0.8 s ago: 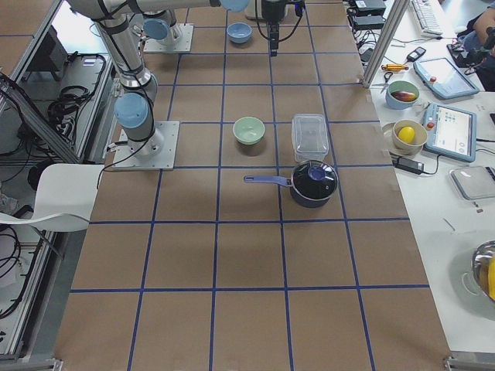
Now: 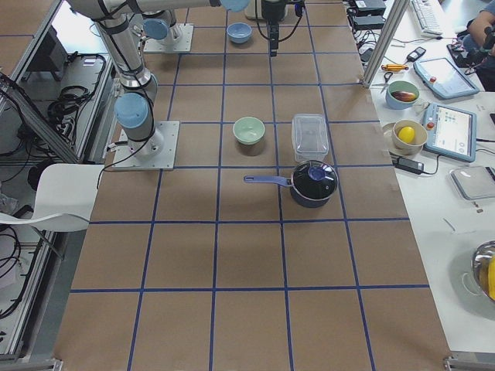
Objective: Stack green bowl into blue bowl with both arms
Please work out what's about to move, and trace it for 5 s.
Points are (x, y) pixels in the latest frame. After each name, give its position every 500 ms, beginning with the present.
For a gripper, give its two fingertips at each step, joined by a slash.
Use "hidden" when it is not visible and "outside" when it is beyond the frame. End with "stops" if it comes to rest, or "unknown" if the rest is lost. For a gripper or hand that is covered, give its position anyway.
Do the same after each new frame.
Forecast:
green bowl: (248, 131) (248, 131) (248, 131) (248, 131) (248, 131) (248, 131) (248, 131) (248, 131) (248, 131) (251, 130) (267, 99)
blue bowl: (239, 32) (239, 32) (239, 32) (239, 32) (239, 32) hidden (255, 46) (257, 59) (260, 73) stops
robot's left gripper: outside (245, 5)/(245, 15) (242, 23)/(243, 33) (240, 33)/(242, 42) (238, 38)/(238, 40) (249, 37)/(249, 38) (260, 49)/(260, 50) (262, 69)/(263, 69) (266, 75)/(266, 76) (274, 51)/(280, 56) (271, 1)/(274, 10)
robot's right gripper: (272, 40)/(273, 56) (272, 40)/(273, 56) (272, 41)/(273, 56) (272, 41)/(273, 57) (272, 49)/(274, 65) (269, 82)/(271, 100) (258, 113)/(260, 131) (248, 131)/(248, 147) (245, 140)/(246, 145) (252, 140)/(252, 141) (268, 111)/(268, 112)

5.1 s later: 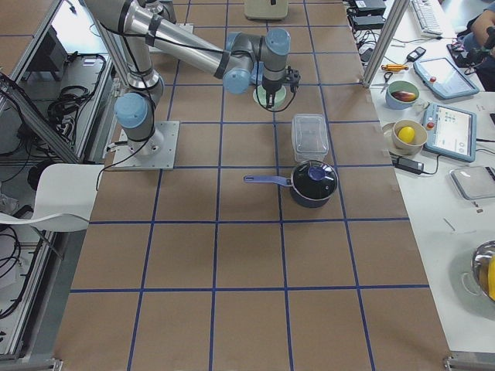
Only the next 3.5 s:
green bowl: (269, 95) (264, 70) stops
robot's left gripper: outside/(273, 4) outside outside outside outside outside outside outside
robot's right gripper: (269, 106)/(269, 107) (261, 76)/(261, 77) (256, 73)/(256, 74) (257, 77)/(257, 77) (262, 70)/(261, 76) (272, 45)/(271, 60) (266, 43)/(268, 58) (271, 47)/(273, 62)

